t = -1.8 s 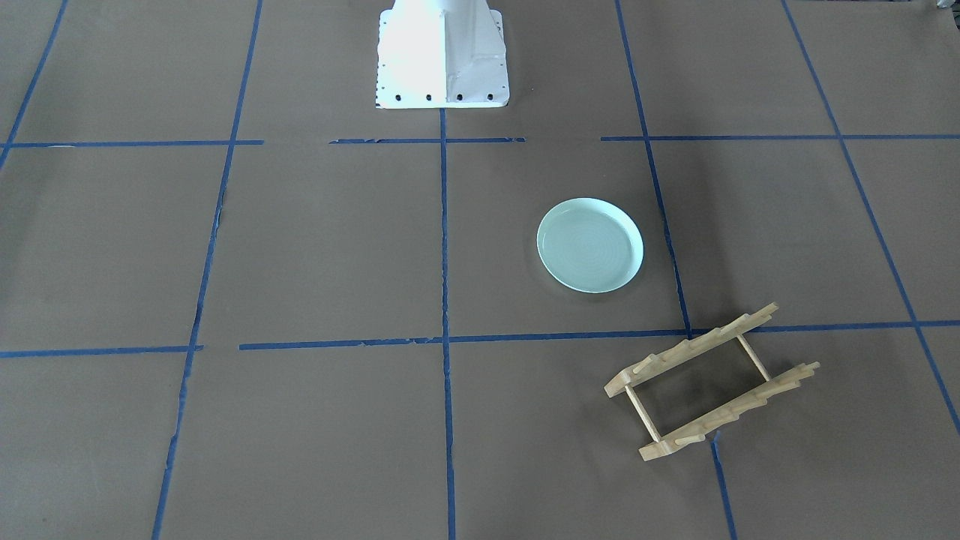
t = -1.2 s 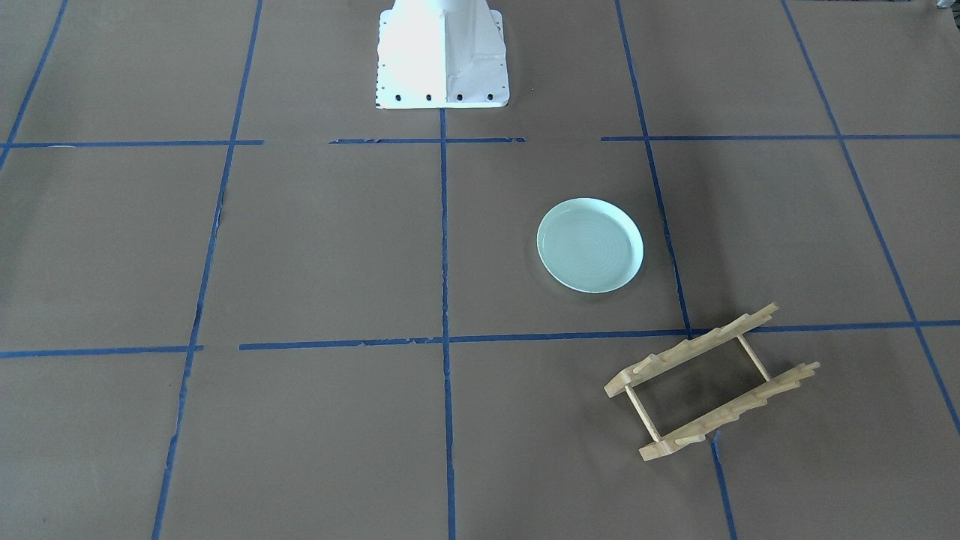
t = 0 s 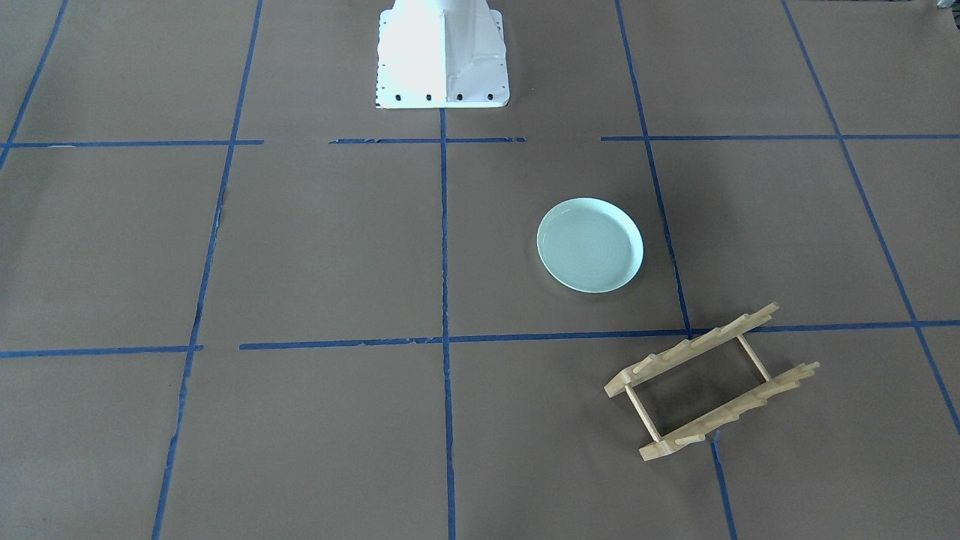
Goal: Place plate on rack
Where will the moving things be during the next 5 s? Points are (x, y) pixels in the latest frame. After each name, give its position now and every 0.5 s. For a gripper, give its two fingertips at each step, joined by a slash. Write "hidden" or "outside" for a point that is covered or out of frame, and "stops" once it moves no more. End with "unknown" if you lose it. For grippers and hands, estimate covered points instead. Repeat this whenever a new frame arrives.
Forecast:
robot's left gripper: outside/(942, 249) (882, 255)/(815, 249) (763, 219)/(700, 214) (661, 211)/(602, 213) (606, 230)/(551, 235) (576, 231)/(525, 238) (568, 236)/(519, 243) (565, 241)/(522, 247) (558, 245)/(527, 249) (542, 247)/(538, 247) (542, 235)/(541, 235)

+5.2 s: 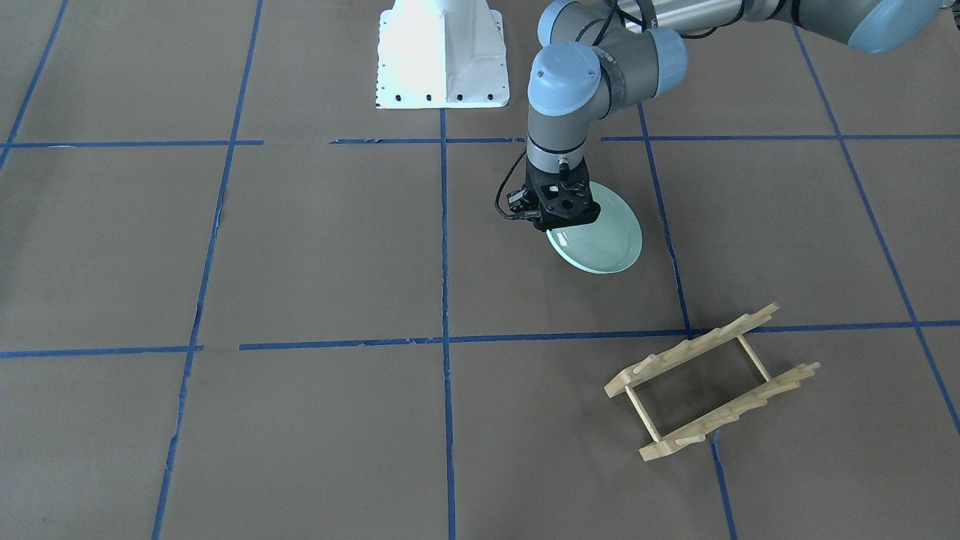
pale green plate: (593, 226) (670, 208) (746, 190) (823, 171) (820, 186) (817, 201) (812, 222) (803, 258) (794, 295) (777, 320) (758, 343)
robot's left gripper: (551, 224)/(549, 225) (594, 217)/(593, 218) (706, 194)/(704, 194) (772, 151)/(770, 151) (796, 141)/(795, 141) (812, 170)/(811, 169) (827, 175)/(827, 174) (850, 186)/(851, 184) (830, 246)/(831, 245) (806, 307)/(807, 306) (765, 319)/(765, 318)

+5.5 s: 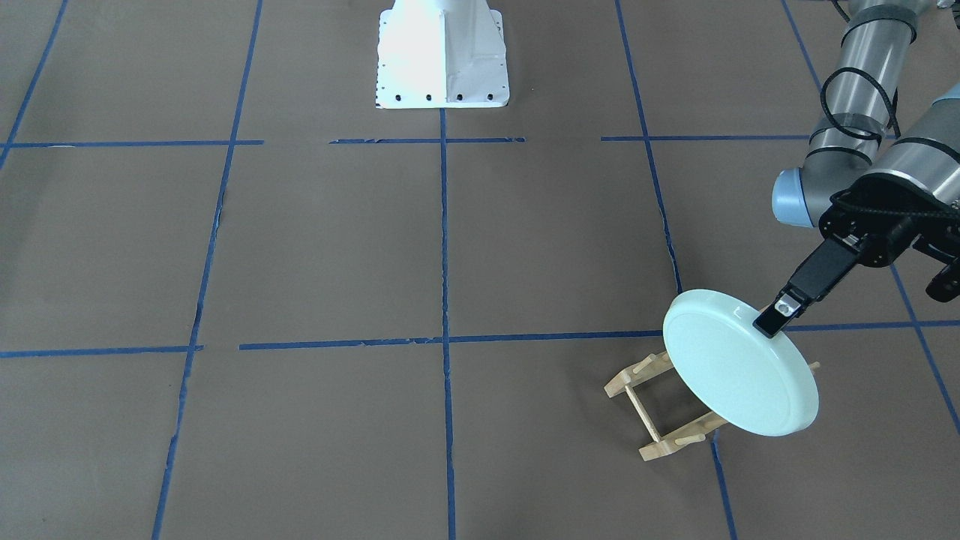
pale green plate: (741, 363) (731, 368) (720, 373) (714, 376) (712, 378) (710, 379) (703, 383) (695, 387) stops
robot's left gripper: (757, 337)/(758, 336) (730, 343)/(731, 342) (725, 349)/(726, 349) (728, 356)/(728, 356) (729, 360)/(729, 360) (729, 365)/(732, 358) (739, 362)/(742, 346) (757, 362)/(746, 343) (839, 336)/(794, 315) (939, 287)/(869, 268) outside/(934, 264)

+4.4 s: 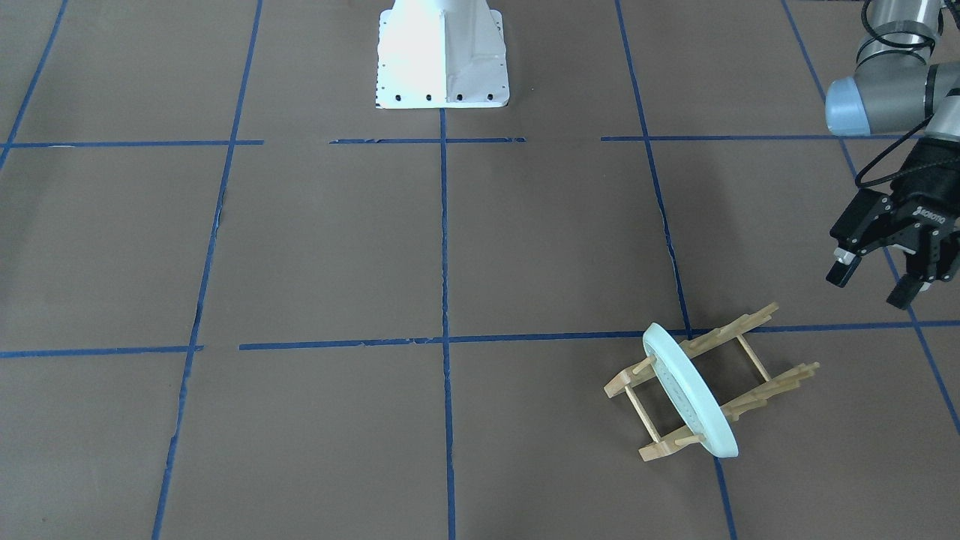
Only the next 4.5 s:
robot's left gripper: (915, 296)/(851, 276) outside/(924, 265) outside/(932, 257) outside/(951, 247) outside outside outside stops

